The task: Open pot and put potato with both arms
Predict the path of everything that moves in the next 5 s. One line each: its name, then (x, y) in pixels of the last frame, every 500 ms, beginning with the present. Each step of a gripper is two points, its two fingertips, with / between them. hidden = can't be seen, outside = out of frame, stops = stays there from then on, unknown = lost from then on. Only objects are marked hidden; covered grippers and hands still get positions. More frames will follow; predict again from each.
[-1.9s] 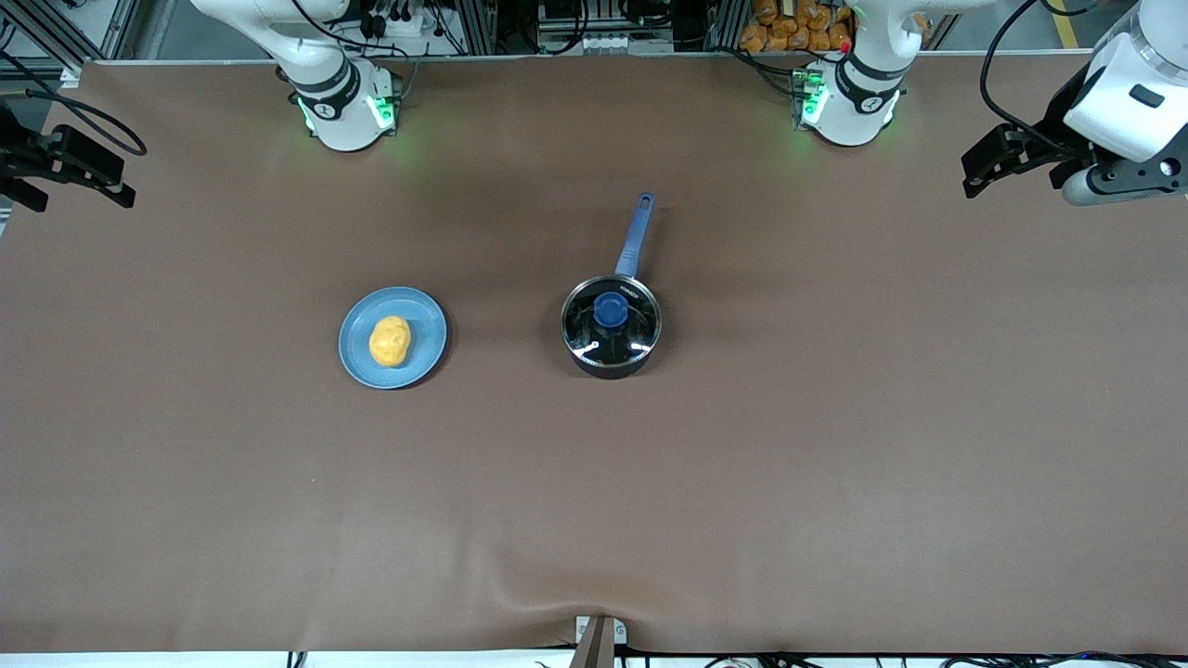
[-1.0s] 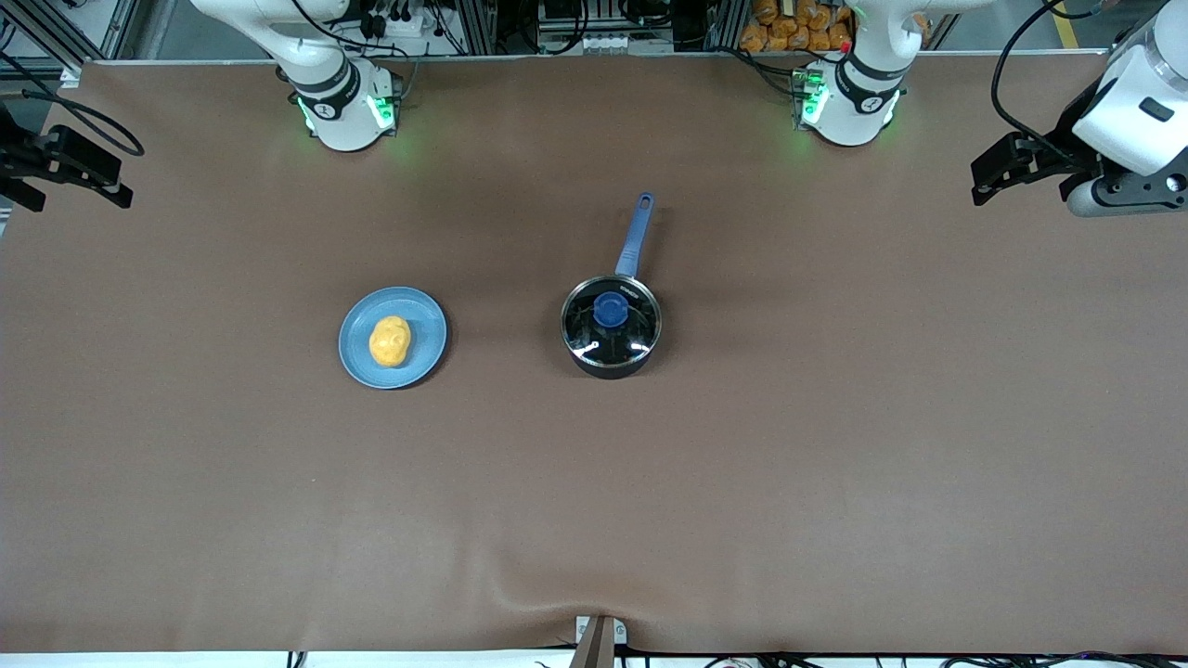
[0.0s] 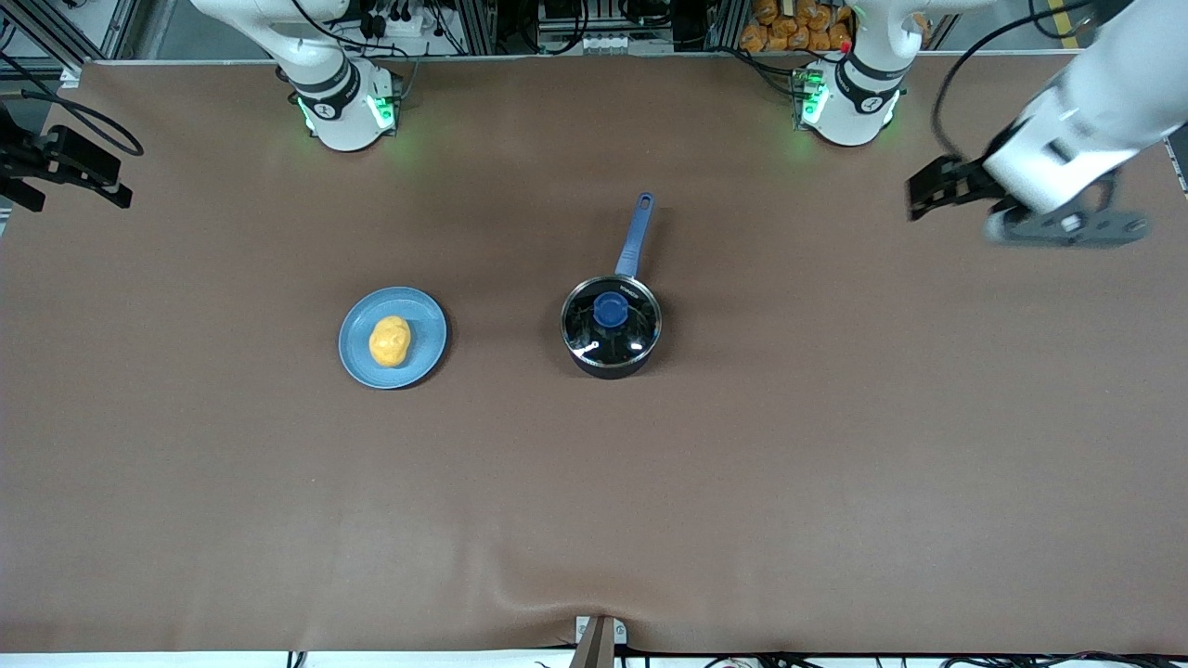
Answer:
glass lid with blue knob: (611, 321) (611, 321) (611, 321) (611, 321) (611, 321) (611, 321) (611, 321) (612, 321) (617, 319) (657, 327) (774, 357)
robot's left gripper: (915, 214)/(990, 216) (713, 269)/(778, 275) (608, 289)/(666, 295) (584, 313)/(637, 320) (579, 306)/(630, 316) (586, 304)/(635, 313) (593, 306)/(632, 313) (594, 306)/(628, 310) (593, 305)/(628, 309) (626, 302)/(665, 303) (772, 345)/(815, 345)

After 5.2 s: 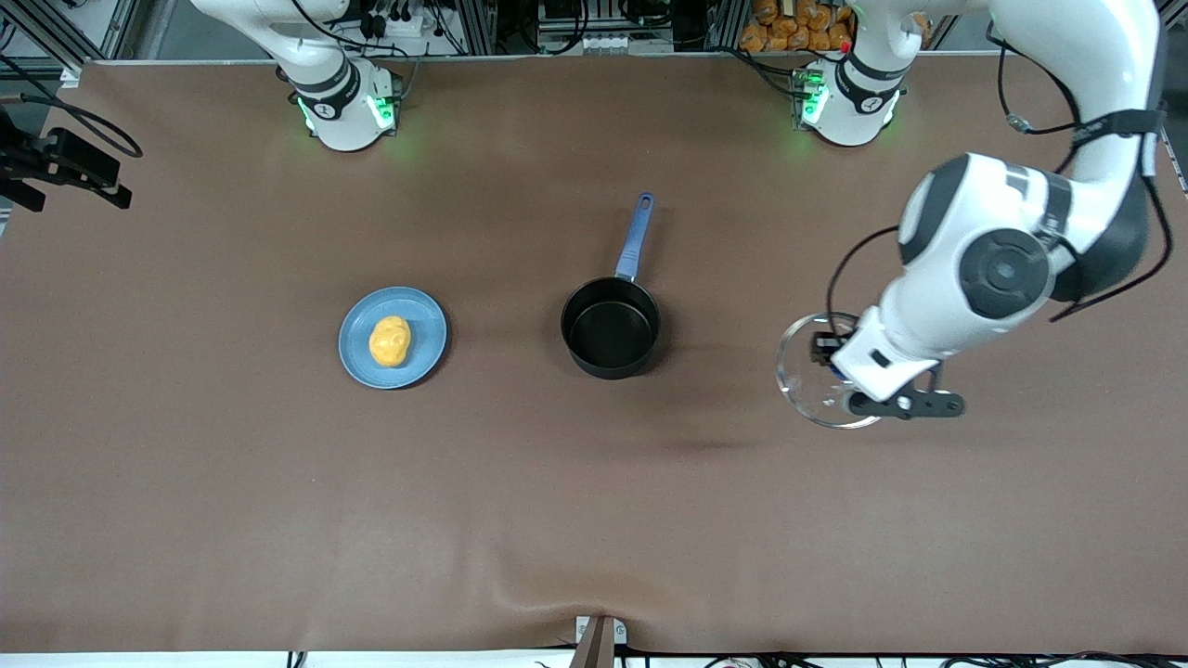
glass lid with blue knob: (832, 371) (902, 391) (909, 398) (907, 406) stops
yellow potato: (390, 341) (390, 341) (390, 341) (390, 341) (390, 341) (390, 341) (390, 341) (390, 341) (401, 346) (470, 340) (555, 332)
robot's left gripper: (823, 359)/(866, 359) (897, 382)/(936, 384) (903, 388)/(939, 390) (902, 396)/(935, 399) (918, 406)/(972, 405) (1012, 346)/(1088, 344) (1028, 305)/(1109, 299) (1023, 288)/(1103, 283) (1020, 240)/(1105, 235) (1004, 234)/(1084, 230) (1005, 235)/(1085, 230)
robot's right gripper: (45, 204)/(126, 201) (52, 213)/(131, 211) (114, 269)/(184, 266) (173, 323)/(236, 318) (252, 349)/(310, 346) (316, 360)/(367, 357) (351, 346)/(399, 346) (362, 345)/(408, 345) (375, 346)/(410, 349) (487, 348)/(526, 351) (576, 337)/(614, 337)

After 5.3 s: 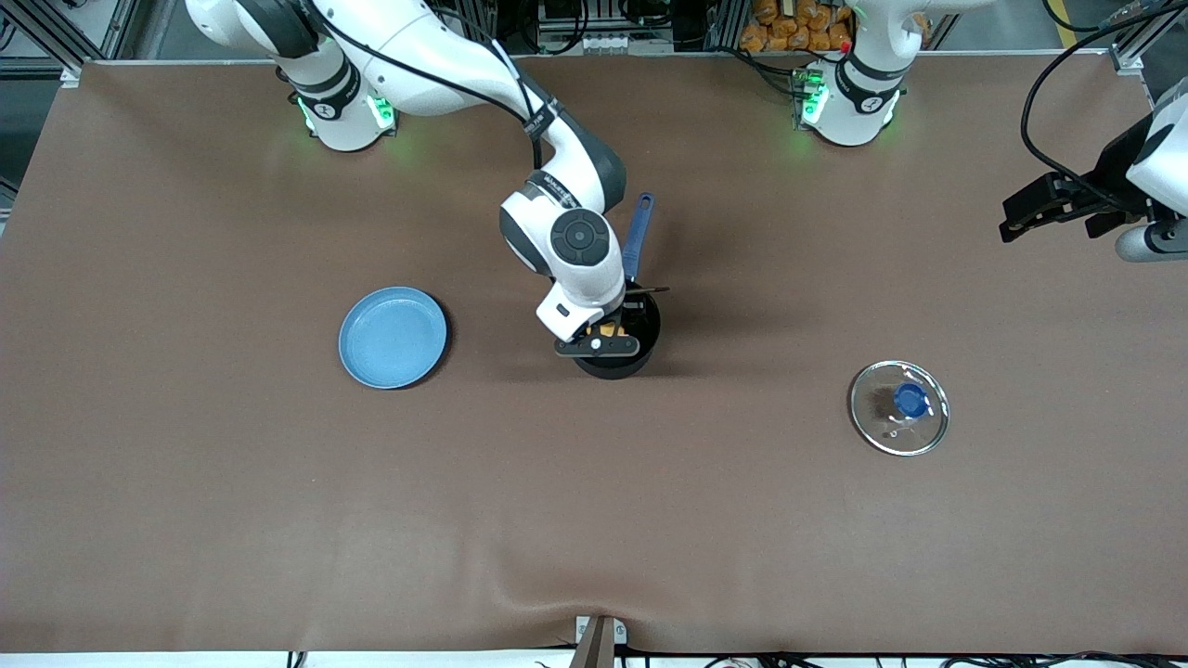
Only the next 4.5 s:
robot's right gripper: (587, 326)/(624, 325) (588, 331)/(624, 331) (586, 334)/(636, 335) (547, 351)/(602, 357) (370, 352)/(432, 369) (205, 321)/(271, 337) (91, 261)/(163, 273) (107, 210)/(177, 222) (64, 193)/(142, 206) (71, 187)/(152, 192)

